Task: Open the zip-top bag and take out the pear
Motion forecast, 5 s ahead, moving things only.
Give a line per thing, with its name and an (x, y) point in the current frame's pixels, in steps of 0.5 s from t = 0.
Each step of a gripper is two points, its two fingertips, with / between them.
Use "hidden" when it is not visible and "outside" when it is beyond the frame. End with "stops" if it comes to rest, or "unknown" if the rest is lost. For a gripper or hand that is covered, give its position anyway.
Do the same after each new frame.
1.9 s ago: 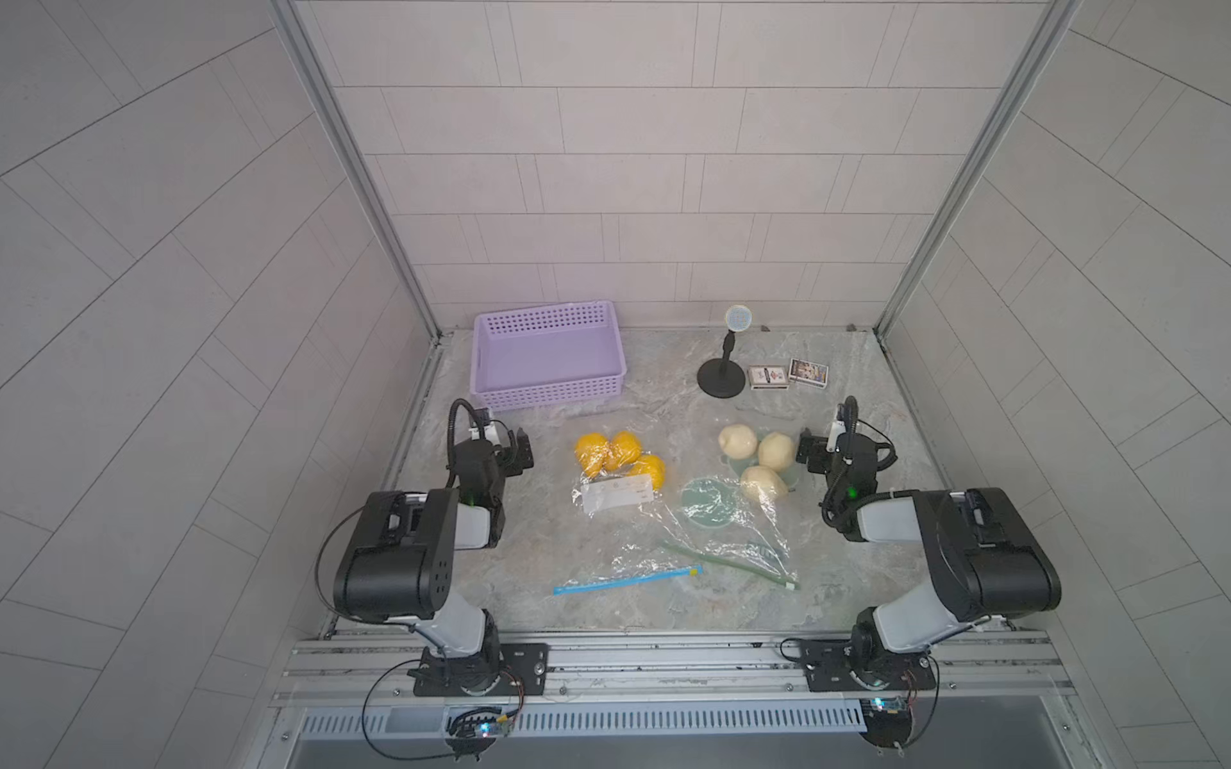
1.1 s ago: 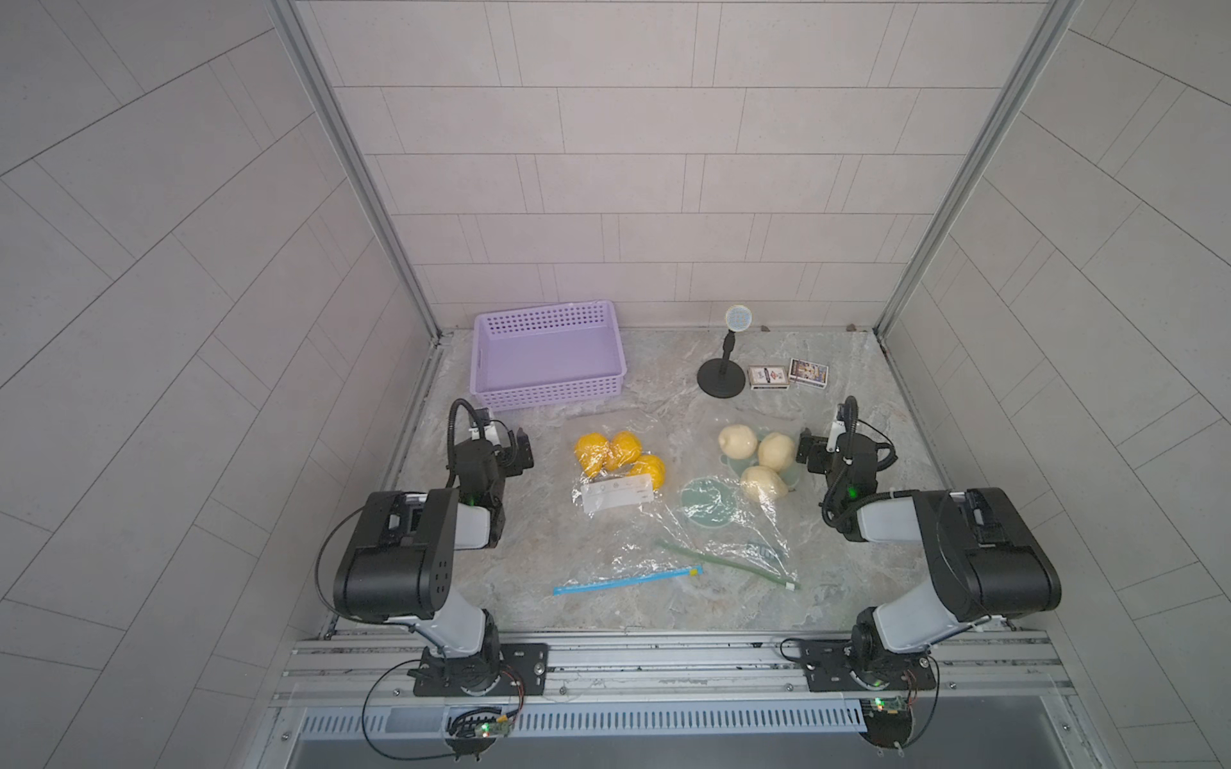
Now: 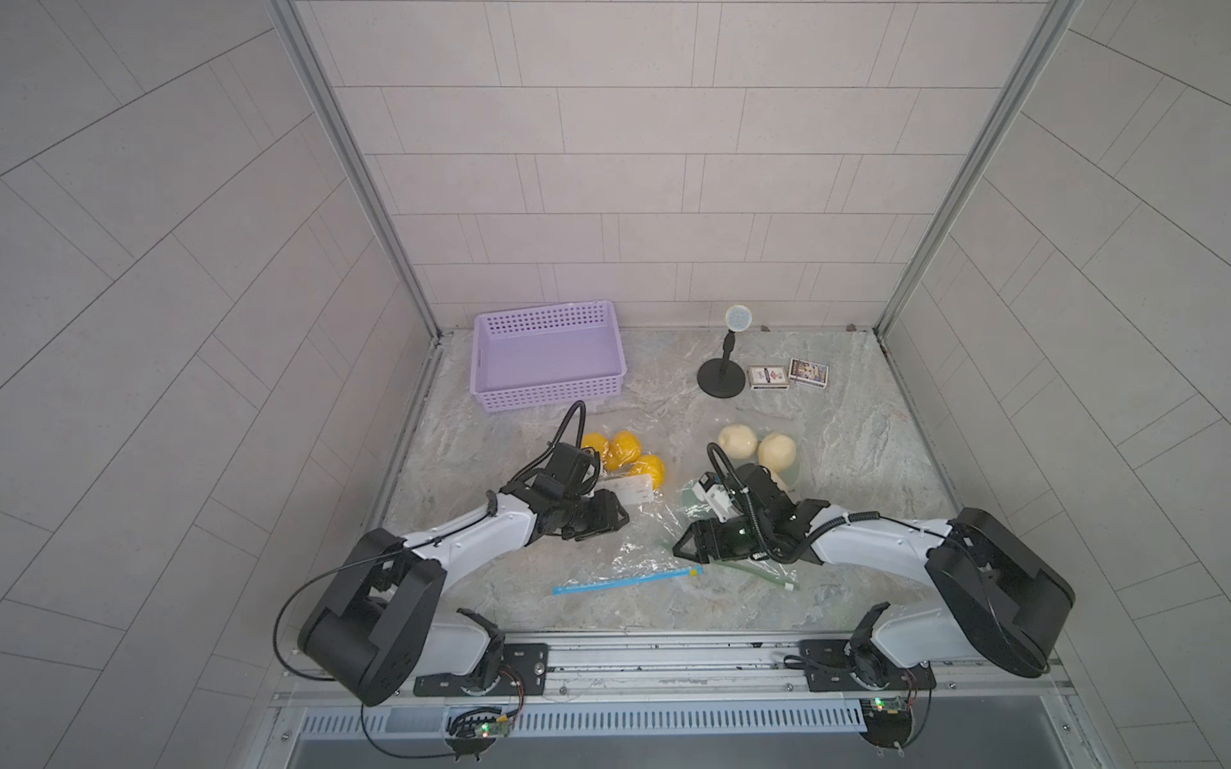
clear bag with blue zip: (619, 508) (618, 483) (617, 458) (615, 438) (615, 438) (619, 438) (631, 434) (627, 442) stops
yellow pear: (648, 471) (644, 458) (640, 445) (636, 434) (635, 434) (638, 436) hidden (648, 456) stops
yellow pear: (592, 454) (600, 439) (608, 423) (614, 412) (614, 414) (615, 417) hidden hidden hidden hidden hidden
yellow pear: (625, 450) (633, 438) (640, 425) (646, 416) (646, 418) (647, 420) hidden (664, 448) stops
left gripper: (619, 527)/(627, 511) (608, 511)/(629, 505) (597, 495)/(631, 499) (596, 481)/(637, 493) (632, 476)/(658, 486) (656, 468)/(673, 479) (667, 440)/(679, 452) (669, 431)/(673, 434) (673, 440)/(675, 444) stops
right gripper: (673, 552)/(683, 540) (666, 522)/(673, 512) (659, 491)/(664, 484) (654, 467)/(656, 461) (654, 463)/(656, 458) (659, 458)/(661, 452) (698, 431)/(700, 423) (717, 450)/(725, 429) (695, 448)/(703, 429) (687, 440)/(691, 432) (687, 438)/(689, 433)

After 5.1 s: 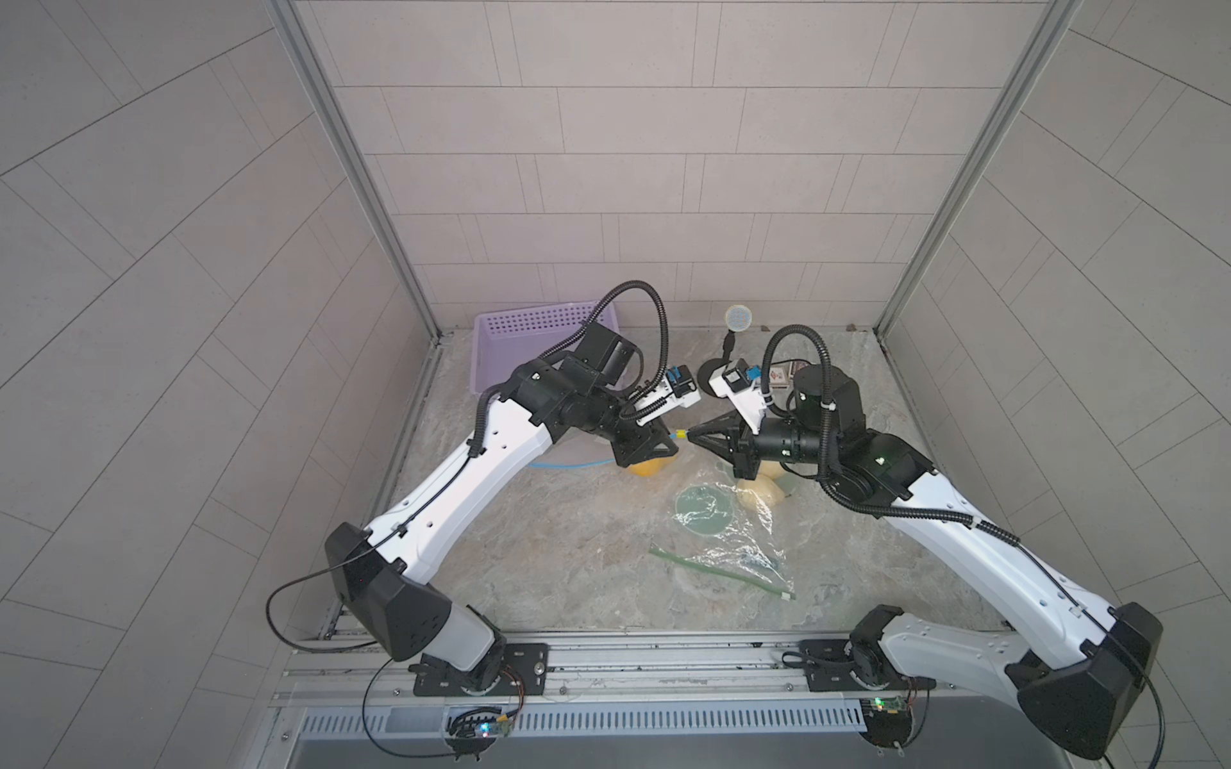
left gripper: (675, 446)/(677, 452) (678, 437)/(680, 443) (682, 428)/(683, 434) (685, 419)/(687, 425) (681, 420)/(683, 426) (678, 421)/(680, 426) (676, 421)/(678, 425) (675, 421)/(677, 425) (675, 406)/(677, 411) (677, 419)/(679, 425) (675, 422)/(677, 428)
right gripper: (687, 438)/(689, 433) (692, 427)/(694, 422) (697, 417)/(700, 411) (702, 406)/(706, 400) (690, 420)/(696, 407) (682, 427)/(689, 412) (681, 423)/(685, 414) (679, 419)/(681, 413) (677, 404)/(681, 398) (719, 384)/(725, 375) (687, 417)/(696, 399)

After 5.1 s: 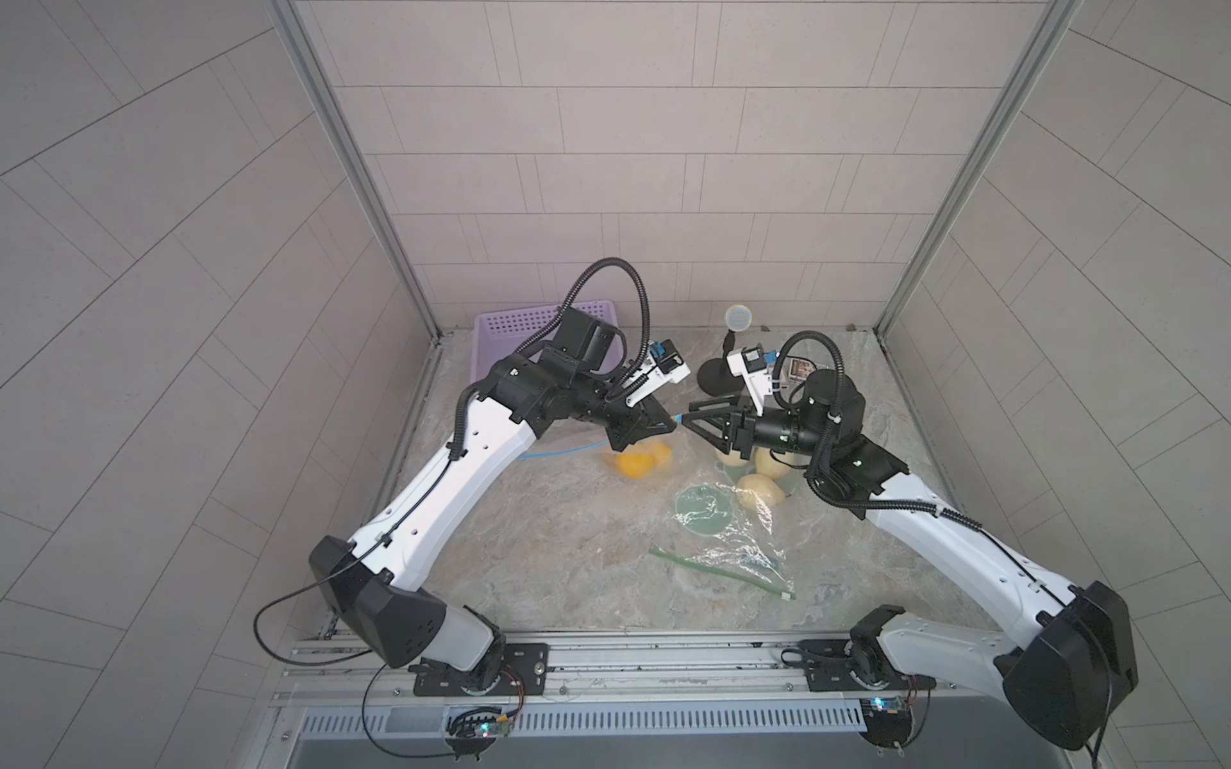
yellow pear: (633, 463) (632, 464) (629, 465) (627, 458) (631, 458) (625, 469) (617, 487) stops
yellow pear: (621, 461) (621, 462) (619, 463) (617, 458) (619, 460) (612, 474) (602, 496) stops
yellow pear: (656, 456) (655, 456) (654, 456) (654, 454) (658, 456) (651, 465) (643, 482) (651, 489) stops
left gripper: (675, 423)/(677, 429) (670, 422)/(672, 428) (664, 421)/(665, 427) (664, 404)/(665, 409) (663, 393)/(665, 399) (653, 392)/(655, 398) stops
right gripper: (681, 423)/(690, 404) (671, 427)/(676, 413) (665, 421)/(667, 415) (665, 404)/(669, 398) (674, 389)/(678, 382) (684, 375)/(692, 365) (682, 370)/(693, 357) (671, 382)/(680, 366) (655, 406)/(663, 387) (649, 403)/(651, 395) (647, 395)/(649, 389)

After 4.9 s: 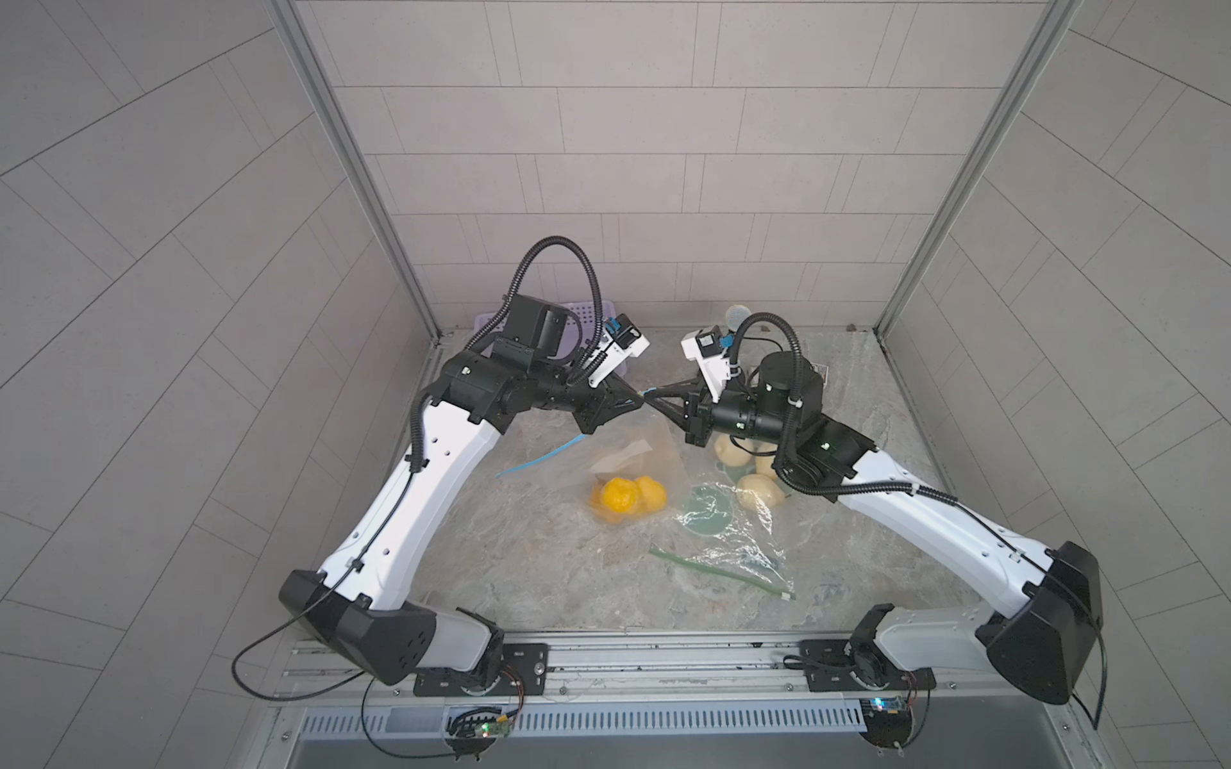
clear bag with blue zip: (606, 456) (621, 444) (653, 429) (687, 407) (672, 372) (658, 370) (643, 431) (652, 431) stops
yellow pear: (619, 496) (637, 481) (657, 470) (680, 449) (661, 410) (648, 403) (631, 452) stops
yellow pear: (606, 502) (627, 486) (641, 478) (660, 459) (650, 411) (642, 399) (629, 432) stops
yellow pear: (650, 494) (667, 479) (684, 469) (705, 455) (687, 423) (673, 420) (662, 452) stops
left gripper: (642, 398)/(644, 404) (656, 383)/(658, 388) (652, 376)/(654, 381) (632, 358)/(633, 364) (621, 322)/(623, 328) (610, 308)/(611, 314) (596, 378)/(598, 384) (617, 399)/(619, 404) (617, 408)/(619, 413) stops
right gripper: (644, 398)/(646, 392) (658, 383)/(662, 377) (709, 358)/(712, 352) (750, 337)/(754, 331) (706, 324)/(710, 318) (678, 353)/(682, 348) (685, 456)/(687, 450) (687, 433)/(697, 418) (689, 413)/(706, 402) (685, 432)/(698, 420) (685, 434)/(693, 426)

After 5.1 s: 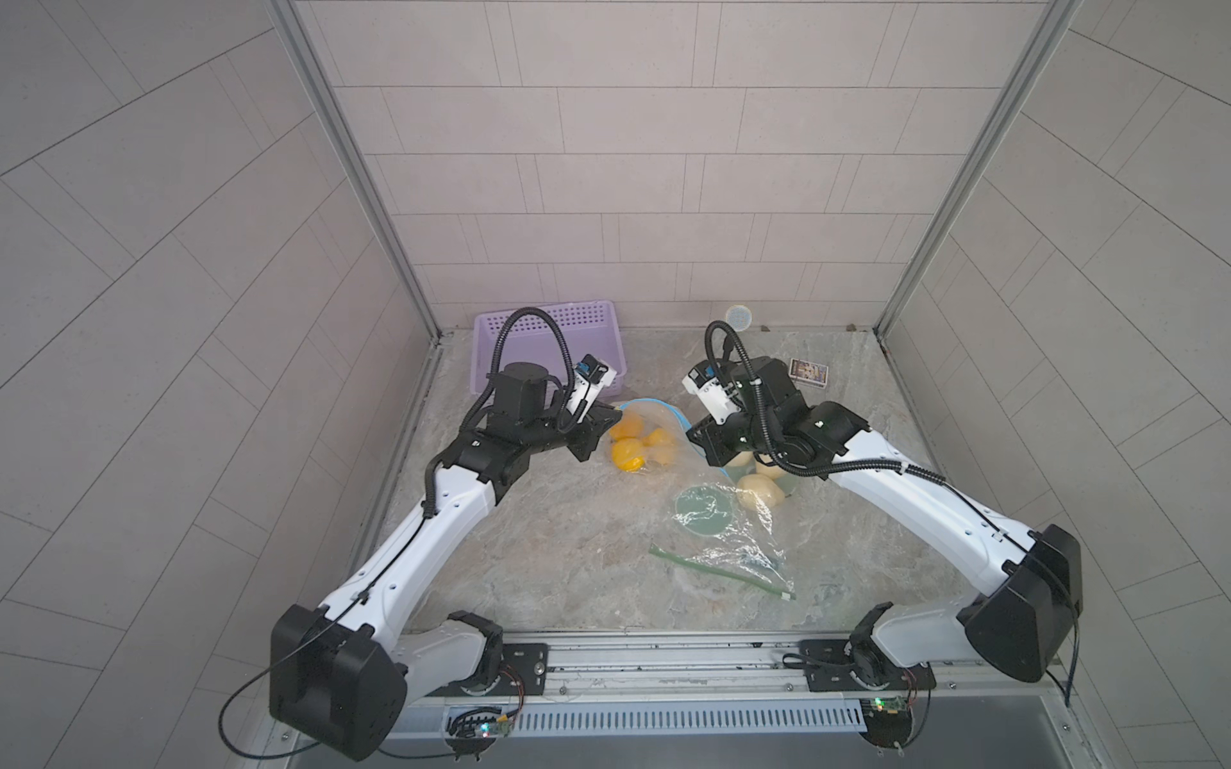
clear bag with blue zip: (654, 438) (654, 434) (654, 436) (680, 413) (706, 390) (723, 379) (706, 420) (685, 439) (684, 445) stops
yellow pear: (629, 456) (640, 456) (640, 459) (658, 441) (676, 422) (692, 413) (700, 437) (684, 445) (681, 451) stops
yellow pear: (627, 433) (635, 433) (639, 436) (660, 419) (681, 401) (704, 389) (731, 401) hidden (694, 434) (698, 433) (704, 426)
yellow pear: (660, 448) (662, 450) (664, 450) (685, 442) (706, 433) (724, 429) (730, 440) (729, 463) (723, 460) (723, 461) hidden
left gripper: (621, 409)/(623, 415) (644, 413)/(673, 427) (640, 421)/(665, 427) (662, 387)/(681, 393) (684, 354)/(696, 360) (697, 345)/(703, 351) (672, 436)/(678, 441) (643, 447)/(647, 453) (650, 446)/(654, 452) (680, 456)/(684, 463) (669, 454)/(674, 465)
right gripper: (685, 434)/(692, 427) (675, 423)/(681, 417) (679, 427)/(683, 421) (718, 386)/(722, 381) (757, 346)/(761, 340) (782, 330)/(786, 324) (749, 411)/(753, 403) (725, 426)/(730, 418) (715, 428)/(721, 421) (709, 436)/(715, 430) (687, 462)/(693, 453)

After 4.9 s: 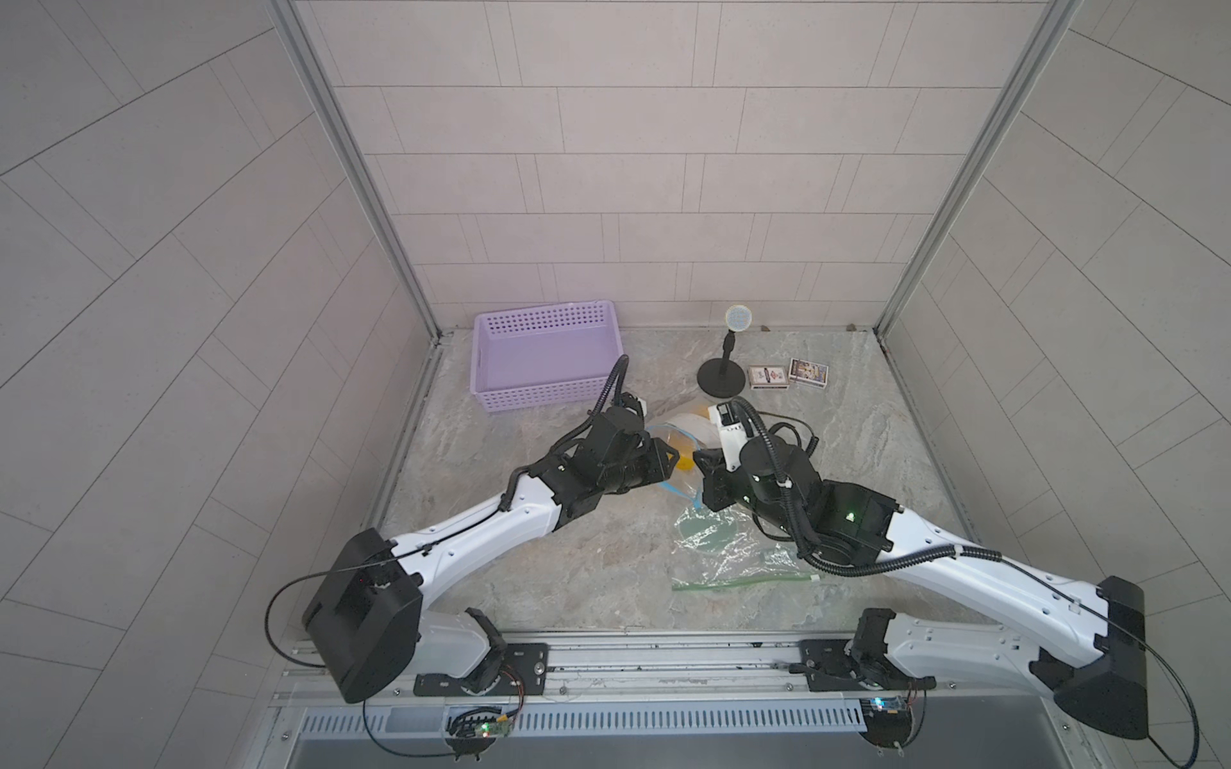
yellow pear: (681, 456) (667, 459) (663, 459) (658, 459) (653, 459) (650, 461) (640, 463) (627, 475) (600, 450) (554, 335) (573, 367)
yellow pear: (704, 427) (702, 425) (707, 427) (710, 429) (713, 432) (721, 444) (719, 452) hidden hidden (719, 429) (719, 429)
pale round pear: hidden hidden hidden hidden (731, 444) (731, 446) (729, 448) (739, 448) (760, 446) stops
pale round pear: hidden hidden hidden hidden (760, 454) (760, 454) (760, 456) (769, 459) (794, 463) stops
pale round pear: hidden hidden (754, 494) (757, 494) (759, 494) (760, 494) (760, 494) (764, 496) (779, 500) stops
left gripper: (675, 450)/(679, 459) (646, 471)/(654, 488) (647, 463)/(655, 483) (645, 458)/(654, 478) (643, 453)/(652, 474) (640, 452)/(652, 473) (637, 452)/(648, 473) (627, 459)/(637, 479) (602, 431)/(612, 448) (552, 317)/(564, 333) (554, 323)/(573, 344)
right gripper: (692, 458)/(696, 450) (664, 479)/(681, 467) (679, 445)/(696, 439) (674, 439)/(688, 438) (668, 434)/(681, 437) (662, 444)/(675, 448) (654, 461)/(662, 465) (660, 463)/(665, 467) (679, 452)/(685, 456) (665, 409)/(679, 404) (692, 404)/(706, 396)

